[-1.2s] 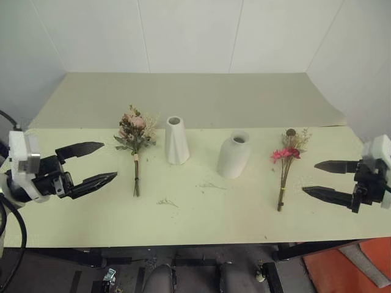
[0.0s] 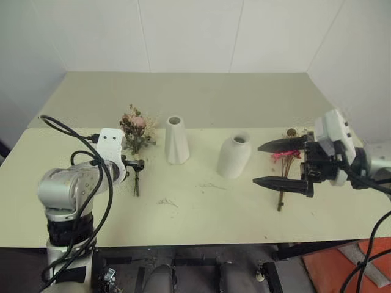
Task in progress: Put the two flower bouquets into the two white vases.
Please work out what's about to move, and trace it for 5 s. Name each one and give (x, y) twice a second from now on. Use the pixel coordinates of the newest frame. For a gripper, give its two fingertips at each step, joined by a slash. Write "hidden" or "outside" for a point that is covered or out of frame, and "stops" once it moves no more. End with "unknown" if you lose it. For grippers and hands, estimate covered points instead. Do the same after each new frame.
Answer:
pale pink and cream bouquet: (136, 143) (140, 141) (144, 140) (122, 64) (124, 16) (151, 28) (159, 36) (169, 44) (171, 50) (173, 56) (172, 77)
left gripper: (141, 168)/(144, 164) (141, 163)/(144, 160) (141, 156)/(144, 154) (124, 72)/(128, 71) (131, 22)/(135, 21) (160, 39)/(164, 38) (167, 52)/(172, 51) (174, 66)/(179, 66) (176, 76)/(181, 76) (177, 87)/(182, 87) (171, 101)/(183, 108)
right gripper: (257, 149)/(252, 180) (260, 148)/(254, 178) (265, 146)/(257, 177) (267, 147)/(255, 174) (273, 152)/(256, 176) (279, 155)/(260, 179) (279, 156)/(261, 179) (279, 155)/(261, 178) (280, 156)/(262, 179) stops

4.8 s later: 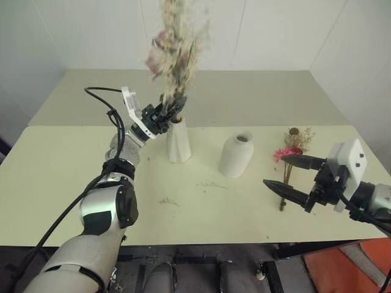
pale pink and cream bouquet: (175, 72) (170, 83) (171, 84) (169, 84) (168, 84) stops
magenta flower bouquet: (288, 161) (288, 161) (288, 161) (288, 161) (294, 126) (303, 69) (301, 27) (278, 51) (257, 76) (245, 94) (242, 99)
left gripper: (177, 95)/(186, 97) (157, 104)/(171, 118) (128, 95)/(139, 123) (151, 127)/(158, 160) (158, 134)/(164, 168) (157, 133)/(164, 167) (156, 132)/(164, 167) (151, 133)/(160, 167) (149, 133)/(158, 167) (147, 132)/(157, 166) (141, 136)/(151, 168)
right gripper: (280, 157)/(263, 181) (285, 158)/(267, 179) (300, 156)/(279, 166) (279, 171)/(273, 170) (280, 139)/(277, 137) (289, 85)/(284, 84) (284, 48)/(279, 48) (261, 82)/(256, 82) (248, 105)/(239, 108) (253, 119)/(239, 125) (282, 139)/(269, 147)

